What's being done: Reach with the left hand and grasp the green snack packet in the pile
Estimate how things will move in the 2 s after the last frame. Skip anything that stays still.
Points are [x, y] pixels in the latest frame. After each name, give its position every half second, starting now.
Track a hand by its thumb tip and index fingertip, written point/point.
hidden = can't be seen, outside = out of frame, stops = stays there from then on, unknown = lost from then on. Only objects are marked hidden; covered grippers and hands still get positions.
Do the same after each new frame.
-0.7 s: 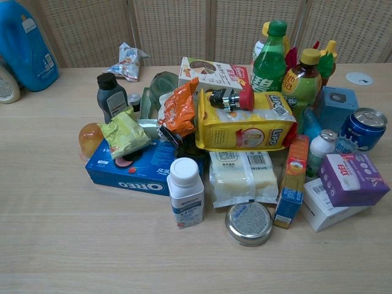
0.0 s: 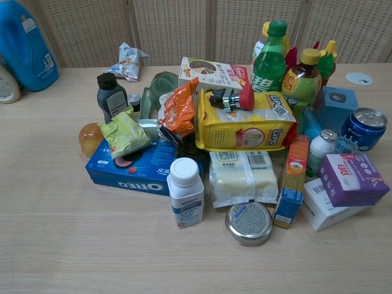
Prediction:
green snack packet: [124, 134] [124, 134] [124, 134] [121, 133] [115, 132]
left robot hand: outside [28, 133]/[82, 68] [81, 144]/[136, 94] [99, 148]/[145, 110] [101, 142]/[127, 115]

